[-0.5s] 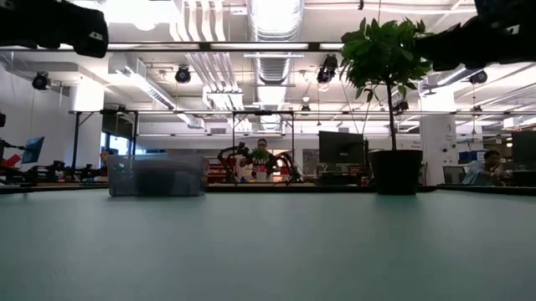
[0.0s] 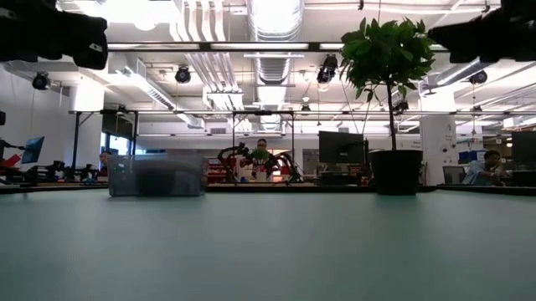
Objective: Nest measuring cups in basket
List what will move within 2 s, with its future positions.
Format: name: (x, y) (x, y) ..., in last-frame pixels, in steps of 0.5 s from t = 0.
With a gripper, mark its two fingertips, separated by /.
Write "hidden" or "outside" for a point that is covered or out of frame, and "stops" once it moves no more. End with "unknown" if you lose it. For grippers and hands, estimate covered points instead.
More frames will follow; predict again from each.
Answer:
robot's left gripper: (102, 25)/(102, 25) (117, 45)/(117, 45) (117, 39)/(117, 39) stops
robot's right gripper: (432, 26)/(430, 27) (430, 47)/(427, 48) (424, 78)/(422, 80) stops

